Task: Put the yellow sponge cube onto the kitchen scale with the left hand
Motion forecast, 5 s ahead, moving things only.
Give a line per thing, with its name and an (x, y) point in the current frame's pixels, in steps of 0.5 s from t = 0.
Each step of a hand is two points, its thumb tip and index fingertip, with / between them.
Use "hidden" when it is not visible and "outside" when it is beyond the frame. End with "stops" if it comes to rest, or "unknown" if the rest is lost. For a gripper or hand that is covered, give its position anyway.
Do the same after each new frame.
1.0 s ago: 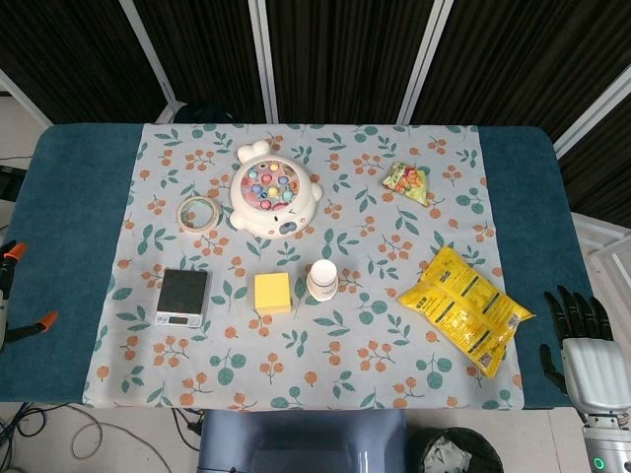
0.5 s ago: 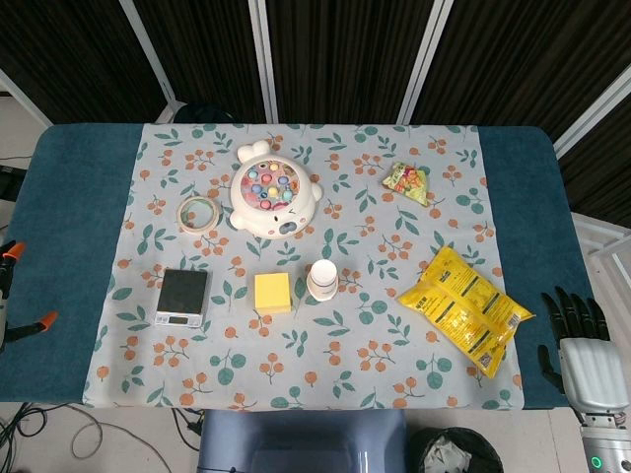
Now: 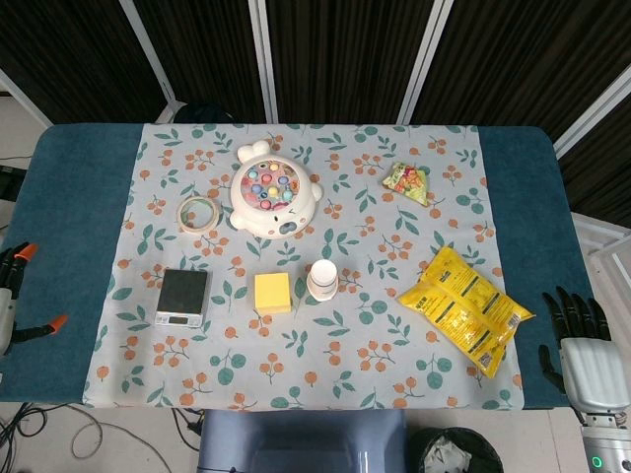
yellow sponge cube: (272, 294) (272, 294) (272, 294) (272, 294) (272, 294) (268, 281) (211, 275) (155, 284) (170, 285) (175, 288) (176, 289)
left hand: (65, 316)/(36, 245) (136, 312)/(142, 238) (215, 322)/(238, 258) (256, 321)/(276, 258) (268, 316)/(287, 258) (264, 302)/(284, 255) (205, 296)/(225, 249) (148, 305)/(167, 259) (162, 305)/(180, 261) (167, 308)/(187, 264) (161, 308)/(183, 249)

